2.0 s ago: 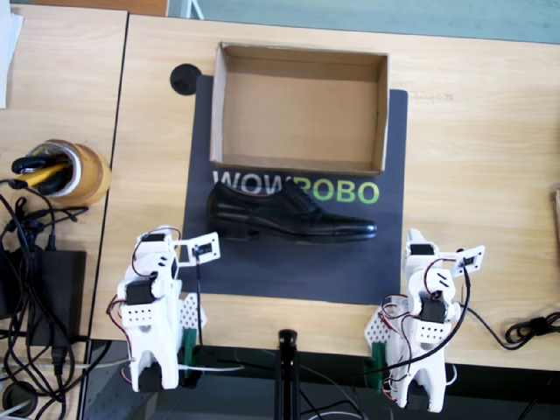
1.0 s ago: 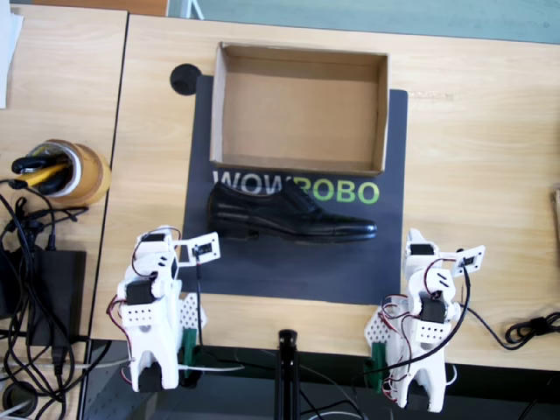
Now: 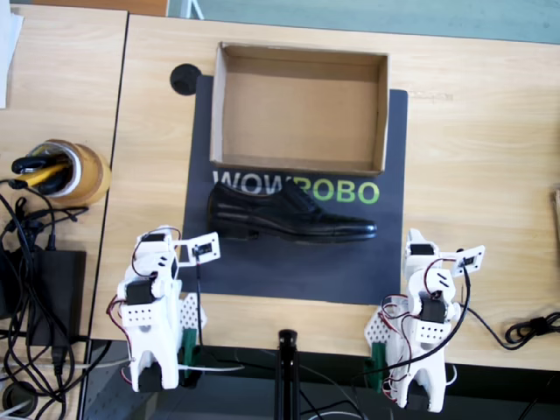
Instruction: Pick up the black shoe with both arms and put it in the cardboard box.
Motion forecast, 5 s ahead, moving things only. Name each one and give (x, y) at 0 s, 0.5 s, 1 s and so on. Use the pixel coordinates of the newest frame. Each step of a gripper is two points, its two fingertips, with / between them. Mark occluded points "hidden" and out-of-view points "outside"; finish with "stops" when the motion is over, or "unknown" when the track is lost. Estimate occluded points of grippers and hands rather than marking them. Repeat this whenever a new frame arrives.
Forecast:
robot's left gripper: (171, 229)/(171, 229) (171, 229)/(171, 229) (171, 229)/(171, 229) (171, 229)/(171, 229) (171, 229)/(171, 229) (171, 229)/(171, 229) (172, 229)/(172, 229) (172, 229)/(172, 229) (170, 225)/(170, 225) (169, 216)/(169, 216) (183, 211)/(183, 211)
robot's right gripper: (414, 236)/(414, 236) (414, 236)/(414, 236) (414, 236)/(414, 236) (414, 236)/(414, 236) (414, 236)/(414, 236) (414, 236)/(414, 236) (414, 236)/(414, 236) (414, 236)/(415, 236) (426, 230)/(426, 230) (426, 223)/(426, 223) (411, 222)/(411, 222)

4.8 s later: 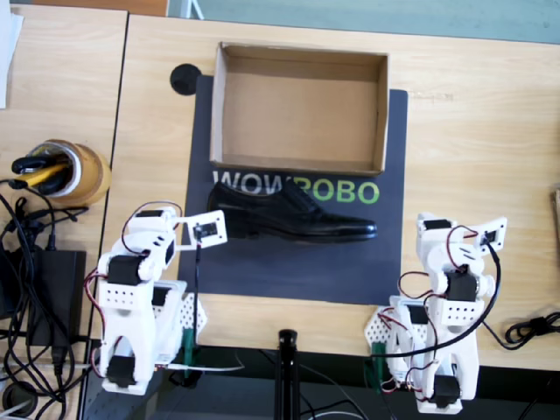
black leather shoe: (285, 216) (285, 216) (285, 216) (285, 216) (285, 216) (285, 216) (285, 216) (286, 215) (283, 200) (283, 172) (287, 144)
robot's left gripper: (177, 212)/(177, 212) (195, 221)/(195, 218) (201, 237)/(203, 218) (204, 248)/(211, 202) (223, 250)/(234, 200) (227, 245)/(237, 195) (228, 238)/(238, 191) (230, 232)/(241, 196) (228, 219)/(241, 182) (218, 174)/(224, 139) (223, 148)/(227, 114)
robot's right gripper: (421, 220)/(421, 220) (397, 230)/(397, 230) (396, 240)/(390, 224) (393, 247)/(376, 216) (386, 250)/(365, 217) (373, 246)/(346, 209) (366, 242)/(344, 212) (364, 241)/(353, 224) (369, 222)/(360, 206) (373, 184)/(368, 167) (378, 160)/(376, 145)

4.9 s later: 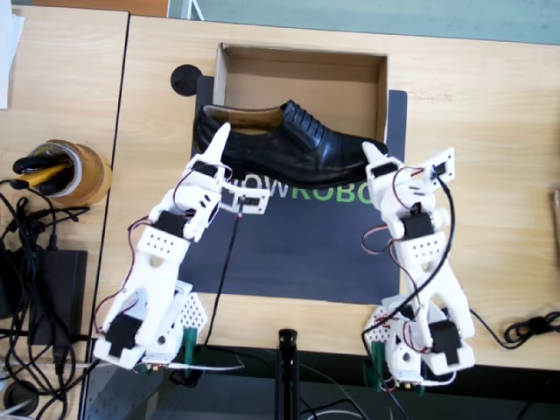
black leather shoe: (285, 147) (292, 134) (295, 125) (294, 121) (293, 117) (294, 127) (295, 135) stops
robot's left gripper: (221, 153)/(226, 118) (229, 134)/(234, 101) (234, 125)/(238, 92) (232, 133)/(235, 97) (221, 144)/(222, 95) (222, 153)/(225, 105) (187, 169)/(186, 164) (153, 210)/(152, 210) (157, 224)/(157, 224) (168, 223)/(168, 223) (174, 229)/(174, 229)
robot's right gripper: (378, 163)/(376, 148) (379, 152)/(378, 137) (378, 144)/(377, 130) (388, 147)/(387, 122) (386, 155)/(381, 106) (385, 157)/(379, 109) (408, 170)/(409, 169) (458, 225)/(459, 225) (463, 257)/(464, 257) (448, 236)/(448, 236) (420, 241)/(420, 241)

